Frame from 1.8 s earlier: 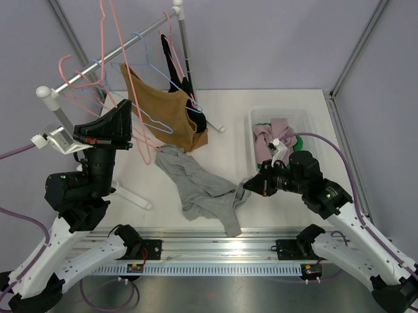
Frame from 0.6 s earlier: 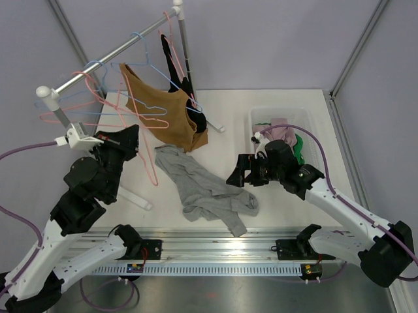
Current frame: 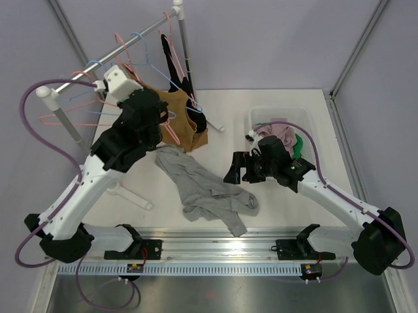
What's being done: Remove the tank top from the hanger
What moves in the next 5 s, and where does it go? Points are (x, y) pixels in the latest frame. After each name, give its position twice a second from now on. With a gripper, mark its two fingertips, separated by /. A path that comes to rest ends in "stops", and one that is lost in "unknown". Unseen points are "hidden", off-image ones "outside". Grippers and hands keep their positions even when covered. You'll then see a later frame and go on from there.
grey tank top: (204, 190) (204, 190) (204, 190) (204, 190) (205, 190) (210, 185) (239, 147) (286, 125) (287, 150) stops
pink hanger: (145, 95) (132, 101) (124, 109) (118, 108) (116, 106) (118, 108) (123, 106) (125, 106) (125, 103) (121, 102) (118, 102)
blue hanger: (110, 102) (113, 104) (113, 107) (109, 110) (108, 112) (110, 111) (116, 110) (119, 107) (118, 104) (115, 102) (114, 102)
robot's left gripper: (149, 91)/(150, 91) (132, 85)/(132, 85) (127, 105)/(127, 105) (113, 114)/(131, 94) (117, 139)/(136, 131) (109, 172)/(132, 174) (111, 173)/(134, 176) (108, 174)/(131, 175) (100, 176)/(124, 174) (121, 133)/(144, 134) (136, 90)/(165, 81)
robot's right gripper: (225, 180)/(242, 178) (224, 179)/(242, 176) (221, 172)/(238, 169) (209, 188)/(227, 181) (201, 190)/(212, 184) (208, 177)/(208, 177) (249, 108)/(249, 108) (301, 93)/(301, 93) (282, 145)/(283, 145) (285, 110)/(309, 118) (267, 126)/(287, 133)

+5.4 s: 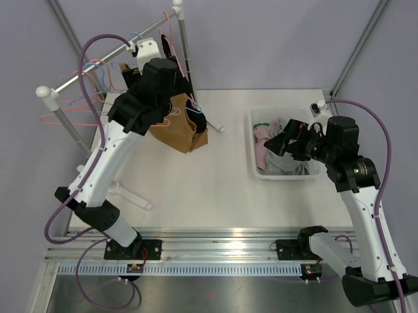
brown tank top: (165, 114) (165, 114) (165, 111) (165, 121) (166, 143) (176, 169) (180, 181) (180, 181) (186, 178) (192, 183) (214, 190)
black tank top: (185, 95) (185, 95) (184, 96) (183, 102) (182, 108) (181, 108) (181, 108) (181, 108) (181, 107) (182, 110) (183, 112)
blue hanger: (154, 78) (154, 80) (152, 79) (148, 92) (149, 121) (177, 172) (187, 195) (185, 197) (182, 196) (186, 160) (190, 99)
blue hanger: (114, 102) (114, 103) (113, 108) (111, 111) (110, 112) (115, 108) (113, 104) (112, 103) (115, 105) (117, 107) (115, 109)
robot's left gripper: (142, 88)/(171, 79) (151, 80)/(161, 76) (153, 77)/(153, 76) (146, 73)/(146, 73) (144, 118)/(145, 118) (186, 183)/(186, 183) (193, 196)/(193, 196) (189, 198)/(189, 198) (182, 203)/(182, 203) (177, 179)/(177, 180) (197, 96)/(197, 96)
robot's right gripper: (266, 144)/(284, 147) (263, 151)/(278, 151) (263, 153)/(277, 151) (264, 152)/(278, 150) (259, 148)/(271, 146) (229, 163)/(240, 159) (209, 176)/(221, 171) (212, 173)/(212, 173) (233, 144)/(233, 144) (226, 153)/(226, 153) (236, 160)/(236, 160)

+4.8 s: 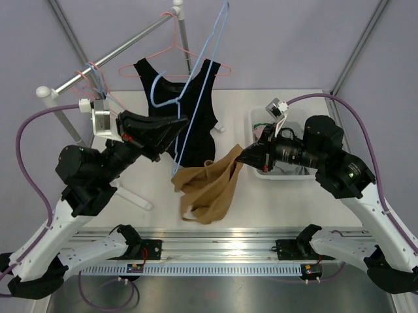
brown tank top: (210, 187) (221, 195) (221, 197) (221, 197) (221, 197) (220, 198) (218, 200) (211, 173) (240, 141) (277, 128) (276, 144)
black tank top: (183, 112) (184, 114) (185, 114) (185, 114) (185, 114) (185, 114) (185, 114) (184, 117) (186, 123) stops
blue hanger: (193, 93) (184, 113) (147, 118) (131, 100) (129, 102) (128, 106) (126, 107) (120, 106) stops
pink hanger: (107, 117) (105, 119) (104, 119) (106, 119) (108, 119) (108, 119) (102, 121) (101, 121) stops
blue hanger: (115, 109) (114, 110) (114, 110) (115, 110) (116, 110) (116, 110) (114, 111) (108, 112) stops
robot's left gripper: (188, 117)/(188, 117) (193, 121)/(193, 121) (152, 123)/(153, 123) (136, 91)/(136, 91) (128, 100)/(129, 100) (126, 108)/(137, 96) (123, 121)/(142, 113) (104, 164)/(129, 165) (106, 170)/(131, 171) (103, 172)/(128, 174) (109, 168)/(133, 168)
robot's right gripper: (235, 155)/(235, 155) (223, 174)/(234, 167) (221, 174)/(239, 166) (221, 172)/(239, 165) (216, 170)/(235, 162) (205, 187)/(223, 178) (216, 195)/(219, 193) (215, 169)/(218, 167) (246, 111)/(251, 109) (284, 93)/(289, 93) (281, 133)/(284, 133)

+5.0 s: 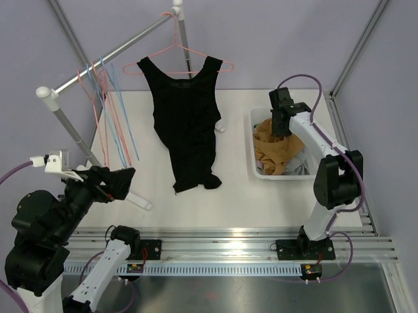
pink hanger: (99, 121) (104, 120) (106, 120) (108, 119) (108, 119) (106, 119) (105, 120) (104, 120) (108, 118) stops
robot's left gripper: (109, 167)/(133, 167) (109, 139)/(132, 136) (118, 126)/(142, 119) (145, 144)/(165, 149) (152, 158)/(172, 163) (150, 158)/(170, 162) (145, 130)/(166, 130) (165, 81)/(190, 74) (173, 58)/(198, 51) (177, 60)/(184, 58) (175, 59)/(176, 59)
robot's right gripper: (280, 135)/(283, 135) (269, 136)/(282, 138) (269, 112)/(293, 116) (242, 74)/(261, 68) (225, 62)/(238, 51) (220, 72)/(228, 62) (217, 85)/(220, 80) (207, 108)/(212, 100) (220, 123)/(227, 114) (230, 132)/(237, 120) (229, 135)/(237, 124)

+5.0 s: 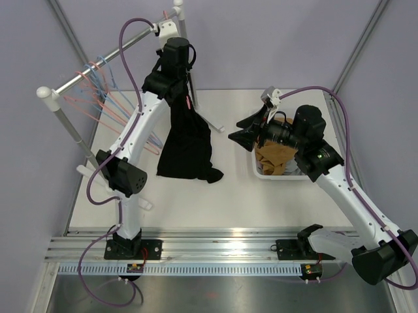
black tank top: (186, 128) (185, 128) (186, 149) (192, 162) (196, 167) (198, 166) (200, 167) (197, 177) (203, 185) (205, 188) (205, 188)
pink hanger: (175, 60) (175, 56) (174, 88) (194, 133) (200, 148) (192, 160) (186, 149) (208, 75) (201, 66) (184, 111) (172, 93)
robot's left gripper: (175, 59)/(175, 59) (175, 51)/(176, 51) (170, 77)/(170, 77) (195, 129)/(196, 129) (203, 149)/(203, 149) (190, 159)/(191, 159) (183, 156)/(183, 156) (199, 103)/(200, 104) (202, 81)/(203, 81) (185, 114)/(185, 114) (178, 90)/(178, 90)
robot's right gripper: (229, 135)/(237, 124) (232, 137)/(241, 125) (234, 132)/(250, 120) (228, 124)/(244, 117) (226, 126)/(227, 126) (240, 112)/(240, 112) (238, 109)/(238, 109) (245, 118)/(245, 118) (233, 145)/(233, 145) (214, 166)/(230, 157) (220, 159)/(239, 151)

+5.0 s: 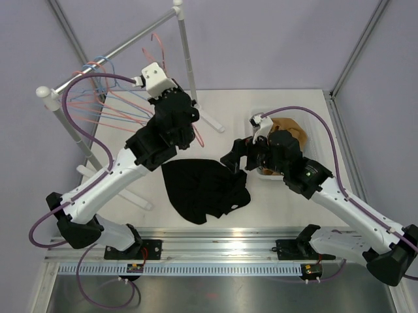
black tank top: (205, 188) (205, 188) (205, 188) (205, 188) (205, 188) (206, 183) (221, 143) (258, 140) (276, 138) (279, 137) (279, 137)
pink hanger: (116, 103) (116, 103) (116, 105) (119, 108) (111, 109) (108, 111) (111, 110) (112, 110) (115, 109) (118, 108) (120, 107)
blue hanger: (125, 98) (125, 99) (125, 100) (127, 103) (122, 104) (119, 104) (117, 104) (121, 104) (125, 104) (129, 102) (131, 101)
pink hanger: (171, 91) (134, 81) (136, 91) (138, 93) (135, 95) (131, 96) (133, 95) (134, 96) (135, 96) stops
pink hanger: (104, 113) (105, 114) (106, 114) (108, 117) (101, 121) (99, 121) (101, 121) (103, 120) (105, 120) (106, 119) (108, 118)
blue hanger: (112, 104) (113, 105) (114, 106) (116, 109) (107, 112) (104, 113) (107, 113) (108, 112) (110, 112) (113, 111) (117, 110)
robot's left gripper: (173, 86)/(174, 86) (133, 71)/(133, 71) (137, 89)/(137, 89) (124, 95)/(140, 75) (135, 120)/(154, 112) (109, 166)/(131, 166) (127, 175)/(148, 182) (127, 175)/(148, 181) (127, 175)/(148, 181) (119, 175)/(142, 179) (87, 178)/(115, 172)
robot's right gripper: (222, 159)/(240, 151) (230, 158)/(249, 150) (230, 159)/(249, 151) (218, 168)/(237, 160) (202, 192)/(219, 181) (210, 181)/(210, 181) (238, 118)/(238, 117) (282, 116)/(282, 116) (267, 139)/(268, 139) (266, 121)/(286, 127) (271, 126)/(296, 128)

